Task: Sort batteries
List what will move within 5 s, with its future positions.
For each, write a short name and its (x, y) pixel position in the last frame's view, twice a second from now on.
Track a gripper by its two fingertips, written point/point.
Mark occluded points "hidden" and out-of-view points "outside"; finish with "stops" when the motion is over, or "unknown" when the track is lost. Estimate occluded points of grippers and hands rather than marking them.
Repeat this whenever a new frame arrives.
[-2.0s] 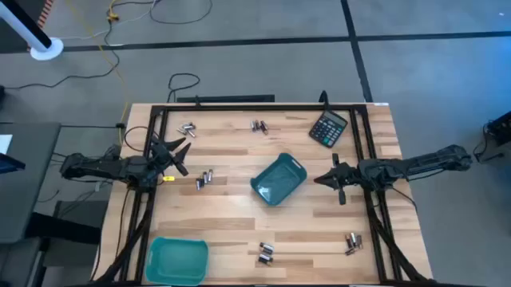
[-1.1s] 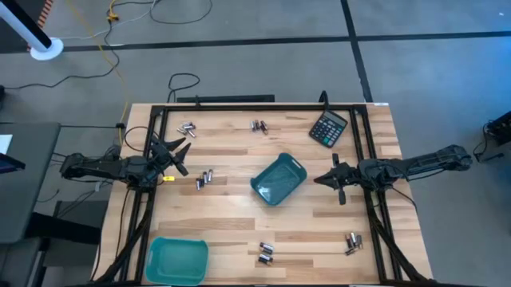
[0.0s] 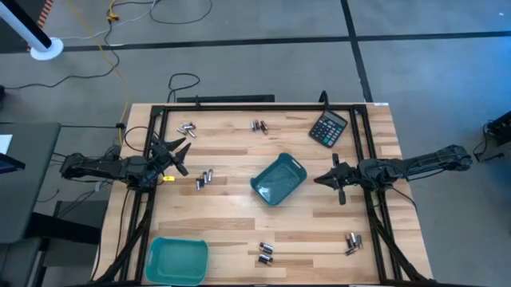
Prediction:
robot's right gripper: (314, 181)/(314, 180) (314, 181)/(314, 180) (314, 181)/(314, 180) (314, 181)/(314, 180) (315, 177)/(315, 176) (319, 152)/(319, 152) (305, 165)/(305, 165) (307, 184)/(307, 184) (296, 183)/(301, 186) (291, 186)/(299, 191) (289, 189)/(293, 191)

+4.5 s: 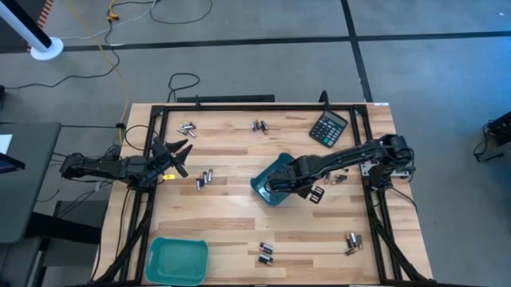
dark teal plastic basket: (278, 179) (283, 178) (288, 176) (292, 174) stops
robot's right gripper: (291, 186)/(299, 191) (289, 189)/(293, 191) (308, 174)/(308, 174) (309, 172)/(309, 172) (310, 169)/(310, 169) (310, 171)/(310, 171) (309, 172)/(310, 172) (309, 173)/(312, 173) (308, 172)/(314, 172) (311, 167)/(317, 167) (317, 167)/(322, 167)

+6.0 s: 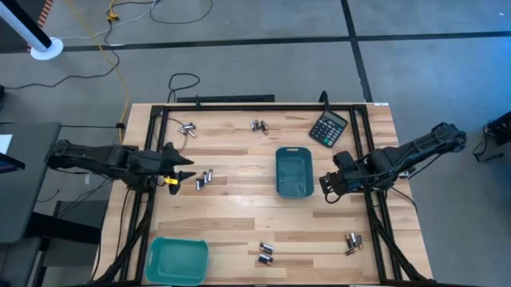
green plastic basket: (177, 261) (177, 261) (177, 261) (177, 261) (178, 262) (180, 264) (189, 257) (200, 231) (212, 205) (224, 187) (236, 169)
robot's left gripper: (194, 164)/(196, 174) (186, 175)/(190, 184) (173, 202)/(182, 207) (155, 232)/(165, 235) (152, 239)/(162, 245) (156, 243)/(161, 245) (163, 242)/(163, 242) (172, 210)/(172, 210) (197, 175)/(197, 175) (229, 150)/(229, 150) (247, 145)/(247, 145)
robot's right gripper: (328, 182)/(333, 180) (331, 182)/(335, 180) (334, 184)/(338, 181) (333, 184)/(337, 180) (330, 185)/(334, 181) (330, 185)/(334, 181) (329, 185)/(333, 182) (327, 183)/(330, 180) (322, 180)/(327, 177) (316, 181)/(321, 178) (314, 181)/(318, 179)

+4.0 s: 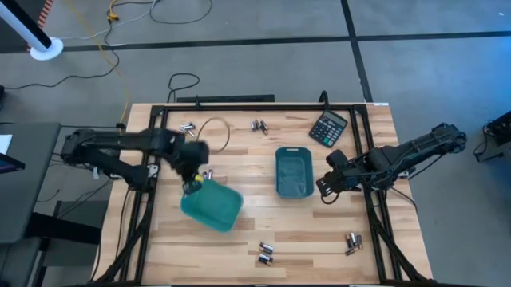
green plastic basket: (212, 205) (224, 187) (236, 169) (240, 169) (242, 169) stops
robot's left gripper: (197, 175)/(197, 175) (229, 150)/(229, 150) (247, 145)/(247, 145) (255, 146)/(254, 147) (258, 146)/(257, 147) (258, 146)/(257, 147) (259, 142)/(256, 147) (258, 131)/(257, 137) (259, 139)/(259, 145) (256, 157)/(257, 164) (229, 166)/(229, 172)

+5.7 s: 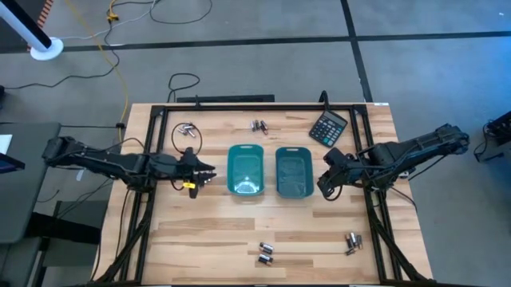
robot's left gripper: (216, 169)/(217, 174) (210, 172)/(211, 177) (207, 173)/(208, 178) (213, 169)/(215, 173) (218, 161)/(219, 166) (215, 136)/(217, 141) (212, 132)/(215, 136) (212, 132)/(215, 137) stops
robot's right gripper: (319, 179)/(322, 176) (319, 179)/(322, 176) (319, 179)/(322, 175) (319, 178)/(323, 175) (316, 167)/(319, 165) (315, 145)/(317, 142) (317, 136)/(318, 133) (313, 138)/(315, 137) (334, 143)/(336, 143) (341, 154)/(345, 152) (342, 158)/(348, 155)

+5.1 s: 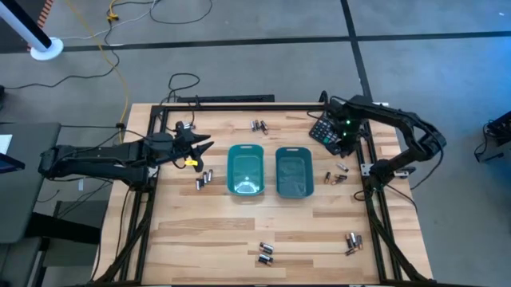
robot's right gripper: (343, 159)/(348, 156) (343, 165)/(348, 162) (342, 168)/(347, 165) (340, 168)/(346, 165) (342, 167)/(347, 164) (345, 171)/(350, 168) (340, 168)/(345, 166) (344, 167)/(344, 167) (344, 153)/(345, 153) (335, 130)/(336, 130) (306, 131)/(307, 130)

